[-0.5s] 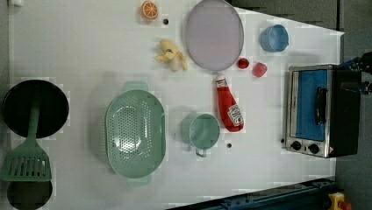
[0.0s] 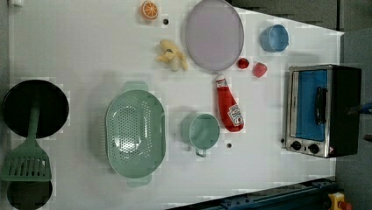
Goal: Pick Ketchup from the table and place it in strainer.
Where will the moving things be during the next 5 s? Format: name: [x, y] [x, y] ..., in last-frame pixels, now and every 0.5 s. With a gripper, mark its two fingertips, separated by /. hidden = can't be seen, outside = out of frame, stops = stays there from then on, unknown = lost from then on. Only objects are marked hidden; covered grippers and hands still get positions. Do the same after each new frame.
red ketchup bottle: [229, 106] [229, 106] [229, 106] [229, 106] [229, 106] [229, 106] [239, 109] [250, 111] [264, 110] [280, 102] [213, 120]
robot gripper: [349, 108]/[349, 112] [314, 109]/[315, 112] [279, 109]/[282, 112] [253, 114]/[256, 115] [237, 114]/[241, 116] [226, 115]/[230, 116] [233, 118]/[238, 119] [243, 121]/[248, 122] [255, 122]/[260, 123] [268, 116]/[272, 118] [202, 135]/[207, 136]

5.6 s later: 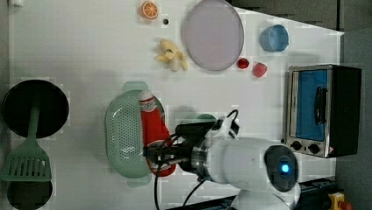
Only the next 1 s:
red ketchup bottle: [156, 136] [134, 142] [133, 137]
robot gripper: [144, 151]/[149, 153] [120, 156]/[127, 157] [129, 143]/[137, 143]

